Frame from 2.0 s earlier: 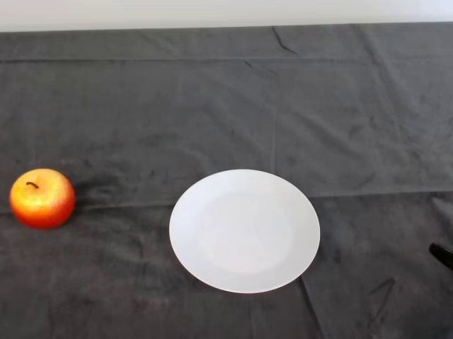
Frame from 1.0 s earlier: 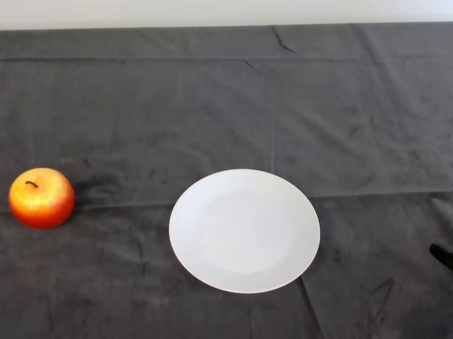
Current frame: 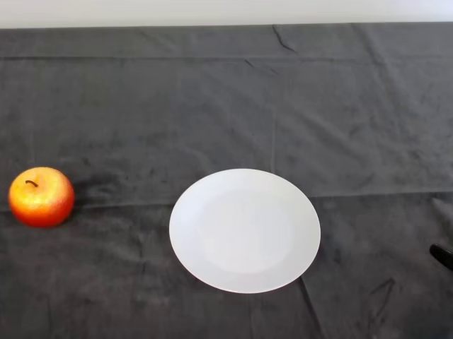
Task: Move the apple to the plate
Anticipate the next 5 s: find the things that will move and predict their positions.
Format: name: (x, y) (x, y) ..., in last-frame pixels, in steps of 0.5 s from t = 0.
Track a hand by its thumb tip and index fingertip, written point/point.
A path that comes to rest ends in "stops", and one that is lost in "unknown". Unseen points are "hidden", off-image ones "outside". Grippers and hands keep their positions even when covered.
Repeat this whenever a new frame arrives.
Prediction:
red and yellow apple: (41, 198) (41, 198) (41, 198) (41, 198) (41, 198) (41, 198) (41, 198) (45, 189) (84, 163) (151, 170) (193, 196)
left robot hand: outside outside (17, 193)/(0, 106) (66, 218)/(0, 106) (73, 249)/(1, 126) (71, 262)/(0, 145) (64, 246)/(0, 148) (59, 226)/(36, 155) (94, 202)/(76, 129) (150, 219)/(151, 131) (193, 234)/(200, 157)

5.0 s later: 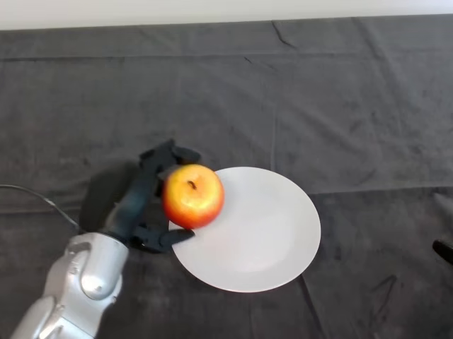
red and yellow apple: (193, 196) (207, 215) (218, 218) (212, 212) (209, 206) (213, 210) stops
left robot hand: (193, 234)/(200, 157) (202, 251)/(219, 177) (211, 254)/(234, 182) (217, 258)/(236, 153) (144, 222)/(139, 72) (85, 161)/(0, 97) outside outside outside outside outside

